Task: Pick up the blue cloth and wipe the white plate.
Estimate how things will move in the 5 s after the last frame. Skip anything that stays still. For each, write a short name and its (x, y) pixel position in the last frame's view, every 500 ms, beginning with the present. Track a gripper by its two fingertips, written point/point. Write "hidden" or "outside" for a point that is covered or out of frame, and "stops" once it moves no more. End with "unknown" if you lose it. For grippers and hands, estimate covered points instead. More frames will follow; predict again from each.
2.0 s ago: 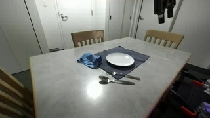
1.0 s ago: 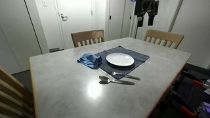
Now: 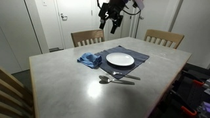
blue cloth: (90, 60) (90, 60) (90, 60) (90, 60) (90, 60) (90, 60) (94, 52) (99, 45) (118, 44) (131, 51) (134, 54)
gripper: (112, 33)/(102, 29) (109, 35)/(100, 34) (101, 49)/(92, 52) (95, 55)/(86, 59) (97, 58)/(88, 62) (94, 59)/(89, 62) (93, 56)/(92, 56) (100, 42)/(99, 42) (120, 41)/(119, 41) (131, 48)/(131, 49) (137, 53)/(137, 54)

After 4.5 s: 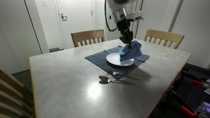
blue cloth: (131, 51) (134, 54) (136, 57) (134, 57) (128, 57) (126, 57) (130, 56) (135, 56) (130, 57) (123, 59) (123, 60)
gripper: (131, 48)/(130, 48) (137, 53)/(137, 53) (137, 55)/(137, 55) (134, 55)/(133, 56) (128, 55)/(128, 55) (122, 57)/(121, 58) (125, 57)/(125, 57) (134, 54)/(134, 54) (129, 58)/(128, 59) (120, 60)/(119, 61) (123, 60)/(123, 60)

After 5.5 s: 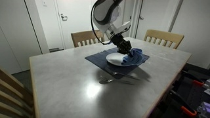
blue cloth: (133, 58) (122, 57) (113, 58) (121, 60) (126, 58) (117, 57) (115, 60) (124, 59) (119, 56) (106, 50) (92, 52)
gripper: (133, 56)/(132, 57) (123, 60)/(123, 60) (112, 59)/(111, 59) (120, 62)/(120, 62) (129, 58)/(128, 58) (117, 59)/(117, 59) (114, 61)/(113, 61) (125, 58)/(125, 59) (120, 57)/(120, 57) (107, 48)/(106, 48) (92, 47)/(91, 47)

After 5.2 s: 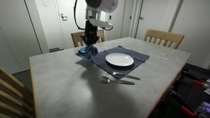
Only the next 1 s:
blue cloth: (87, 52) (88, 60) (88, 60)
gripper: (90, 50)/(89, 50) (91, 58)/(91, 58) (93, 57)/(90, 58)

